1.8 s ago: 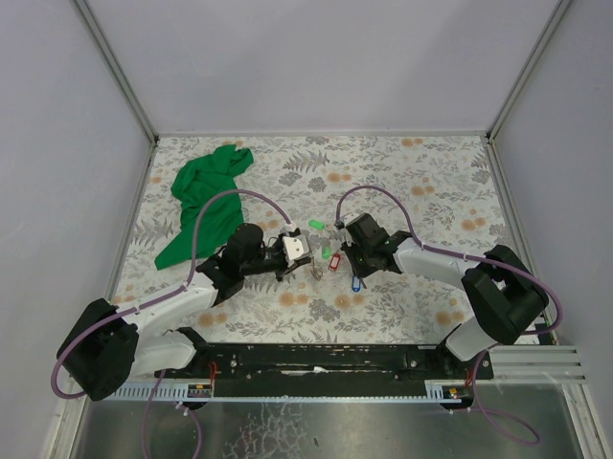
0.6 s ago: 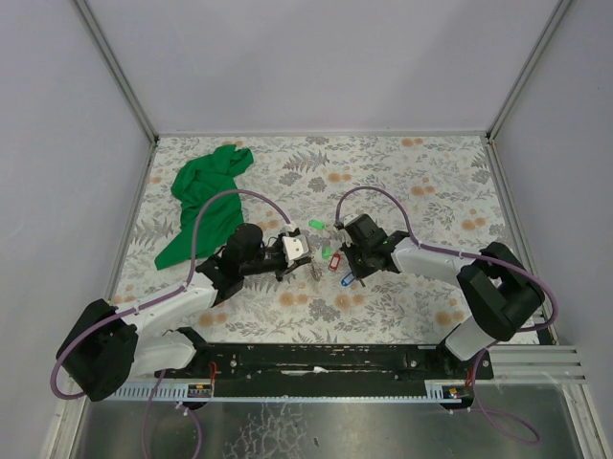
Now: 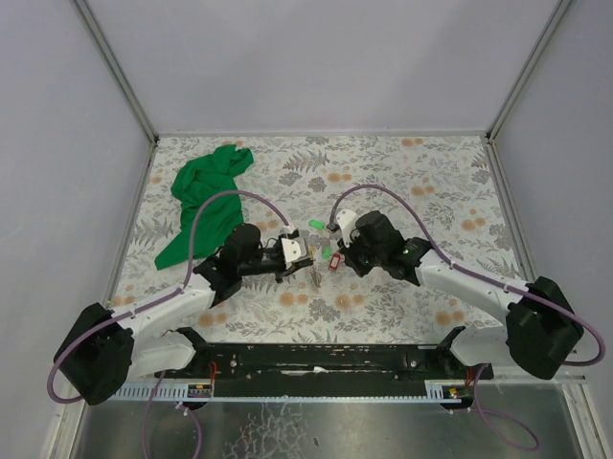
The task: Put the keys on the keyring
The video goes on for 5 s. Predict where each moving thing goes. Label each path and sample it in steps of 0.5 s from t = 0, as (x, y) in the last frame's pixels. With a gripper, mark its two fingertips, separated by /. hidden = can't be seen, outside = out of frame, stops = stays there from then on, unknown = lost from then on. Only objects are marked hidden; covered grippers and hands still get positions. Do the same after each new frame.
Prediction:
large metal keyring with yellow sleeve: (314, 268) (316, 271) (317, 275) stops
robot's left gripper: (314, 262)/(314, 262) (316, 271)/(316, 271) (317, 278)/(317, 278) stops
robot's right gripper: (346, 262)/(346, 262) (333, 271)/(333, 271) (326, 276)/(326, 276) stops

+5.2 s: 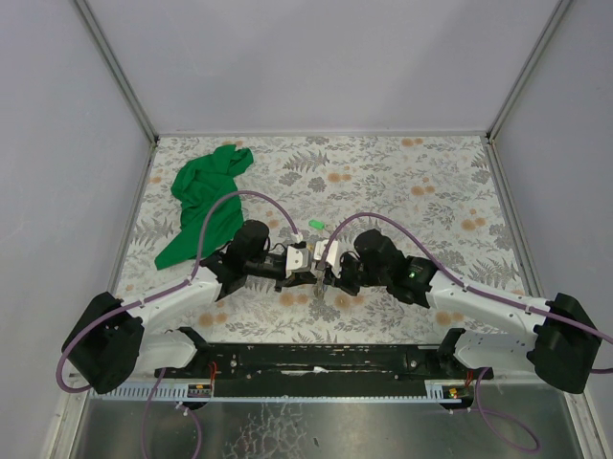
robot's left gripper: (318, 281)/(318, 281) (318, 281)/(318, 281) (320, 276)/(320, 276) (321, 272)/(321, 272) (320, 271)/(320, 271) (317, 268)/(317, 268) (314, 263)/(315, 265) (313, 264)/(314, 269) (316, 266)/(317, 271) (319, 272)/(319, 274) (319, 267)/(319, 267)
robot's right gripper: (323, 281)/(323, 281) (321, 280)/(321, 280) (323, 275)/(323, 275) stops

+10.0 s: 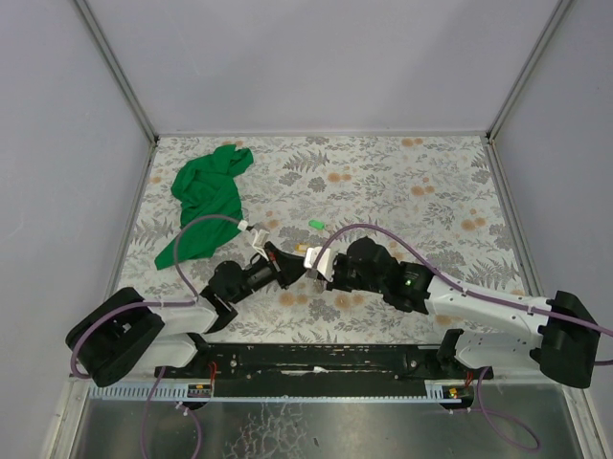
robot's left gripper: (313, 257)/(313, 257) (307, 256)/(310, 259) (312, 259)/(315, 266) (318, 269)/(319, 278) (321, 268)/(321, 277) (320, 267)/(321, 277) (322, 266)/(322, 276) (324, 271)/(323, 278) (323, 275)/(322, 278) (323, 274)/(323, 274) (323, 267)/(323, 267)

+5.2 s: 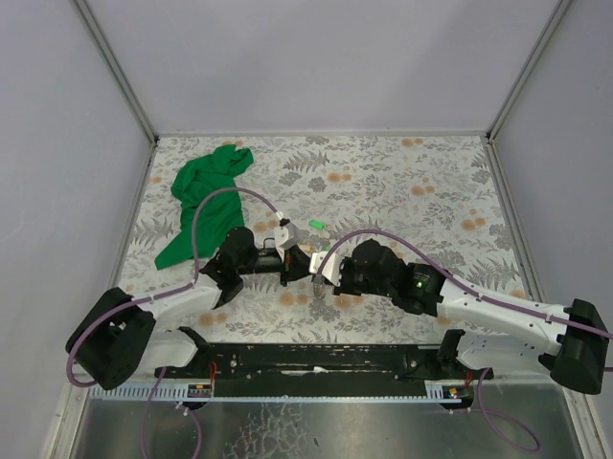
large metal keyring with yellow sleeve: (319, 282) (312, 278) (304, 272) (294, 270) (293, 274) (297, 280) (299, 280) (300, 277) (301, 276) (303, 279) (307, 285)
robot's left gripper: (322, 265)/(322, 265) (313, 262)/(314, 263) (291, 244)/(298, 250) (243, 232)/(266, 234) (229, 235)/(259, 233) (228, 237)/(258, 234) (235, 239)/(263, 235) (239, 242)/(263, 235) (252, 250)/(273, 243) (266, 263)/(286, 254) (261, 267)/(282, 257)
robot's right gripper: (329, 274)/(329, 274) (324, 272)/(324, 272) (311, 264)/(311, 264) (289, 248)/(289, 248) (309, 284)/(309, 284) (310, 302)/(310, 302) (313, 296)/(313, 296) (314, 287)/(314, 287) (313, 286)/(313, 286) (315, 293)/(315, 293) (318, 305)/(319, 304)

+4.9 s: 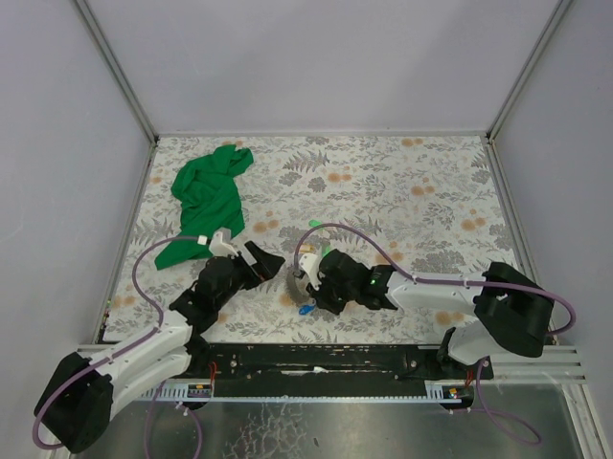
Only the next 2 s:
key with blue tag: (307, 309) (312, 303) (315, 298) stops
robot's left gripper: (261, 267)/(282, 257) (247, 254)/(270, 244) (212, 228)/(240, 220) (190, 226)/(220, 219) (187, 228)/(218, 218)
robot's right gripper: (318, 305)/(319, 304) (331, 287)/(344, 273) (381, 243)/(415, 232) (413, 236)/(450, 233) (411, 237)/(448, 234)

